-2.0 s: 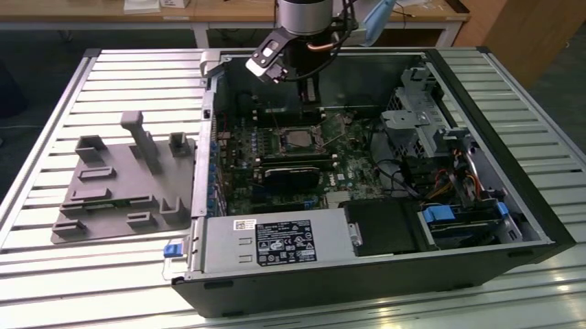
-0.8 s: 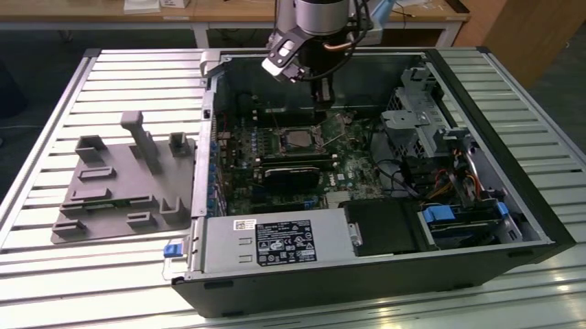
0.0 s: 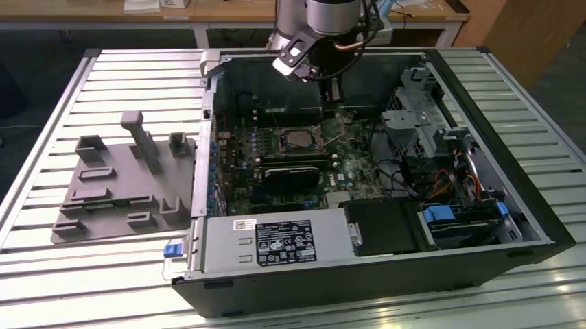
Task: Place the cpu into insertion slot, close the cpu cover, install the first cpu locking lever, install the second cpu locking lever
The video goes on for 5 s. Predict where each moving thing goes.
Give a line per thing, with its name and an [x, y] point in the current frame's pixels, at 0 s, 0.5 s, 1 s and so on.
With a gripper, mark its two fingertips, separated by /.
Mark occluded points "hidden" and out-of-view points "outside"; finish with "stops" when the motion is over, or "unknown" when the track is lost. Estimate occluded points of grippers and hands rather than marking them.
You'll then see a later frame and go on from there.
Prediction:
gripper: [326, 121]/[326, 121] [333, 121]/[333, 121] [339, 121]/[339, 120] [345, 120]/[345, 120] [351, 120]/[351, 120] [355, 121]/[355, 121] [356, 124]/[356, 124] [356, 127]/[356, 127] [356, 128]/[356, 128] stops

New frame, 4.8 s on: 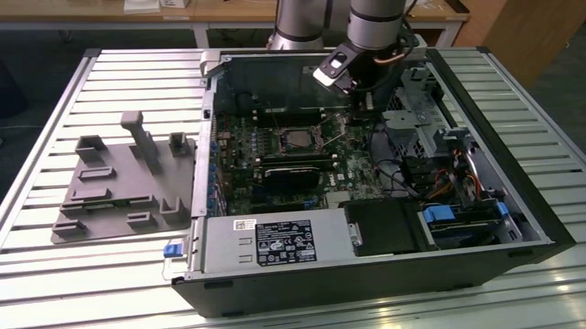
metal CPU socket cover: [331, 130] [331, 130] [331, 130] [331, 130] [331, 130] [330, 129] [328, 127] [325, 126] [323, 125] [320, 125] [318, 124]
gripper: [354, 128]/[354, 128] [348, 129]/[348, 129] [348, 129]/[348, 129] [347, 126]/[347, 126] [346, 126]/[346, 126] [344, 126]/[344, 126] [341, 126]/[341, 126] [337, 127]/[337, 126] [332, 127]/[332, 127] [328, 127]/[328, 127] [324, 127]/[324, 127]

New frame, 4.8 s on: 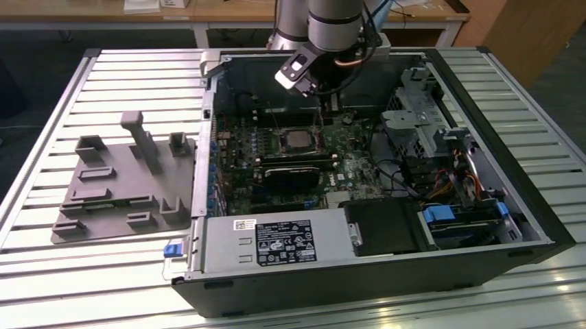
metal CPU socket cover: [319, 124] [316, 124] [314, 125] [312, 125] [311, 126] stops
gripper: [326, 127]/[326, 127] [322, 127]/[322, 127] [320, 127]/[320, 127] [313, 128]/[313, 128] [312, 128]/[312, 128] [309, 129]/[309, 129] [307, 130]/[307, 130] [307, 131]/[307, 131] [306, 132]/[306, 132] stops

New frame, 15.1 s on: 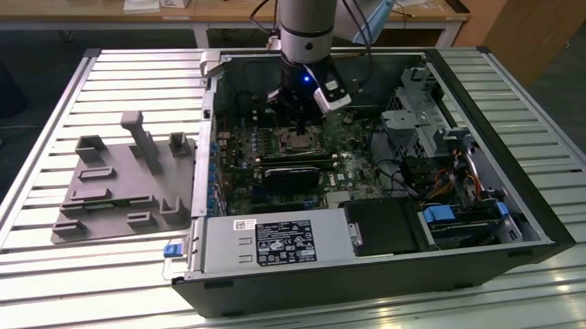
gripper: [301, 135]/[301, 135] [301, 135]/[301, 135] [296, 136]/[296, 136] [292, 137]/[292, 137] [290, 139]/[290, 139] [288, 141]/[288, 141] stops

